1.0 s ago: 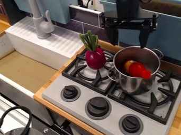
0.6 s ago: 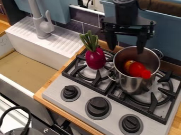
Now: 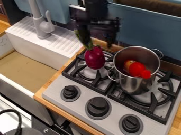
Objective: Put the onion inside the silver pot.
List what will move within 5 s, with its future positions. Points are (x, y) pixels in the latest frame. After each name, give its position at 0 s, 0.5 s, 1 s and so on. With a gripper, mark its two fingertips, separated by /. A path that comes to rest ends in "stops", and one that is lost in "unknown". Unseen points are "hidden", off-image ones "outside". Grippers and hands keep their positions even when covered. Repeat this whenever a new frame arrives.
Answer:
purple toy onion with green stalks: (93, 53) (94, 54) (94, 53) (95, 52) (98, 49) (110, 45) (130, 39) (140, 44) (140, 54) (140, 57) (140, 59)
red bottle with orange label: (136, 70) (136, 70) (136, 70) (136, 70) (136, 70) (136, 70) (136, 70) (135, 71) (129, 71) (131, 71) (136, 72)
black robot gripper: (87, 45)/(109, 48) (74, 44)/(98, 45) (77, 38)/(100, 37) (89, 37)/(106, 37) (92, 32)/(101, 33) (106, 25)/(112, 26) (128, 17)/(134, 17) (139, 23)/(146, 24) (137, 38)/(143, 38) (134, 40)/(149, 40) (131, 38)/(159, 37)

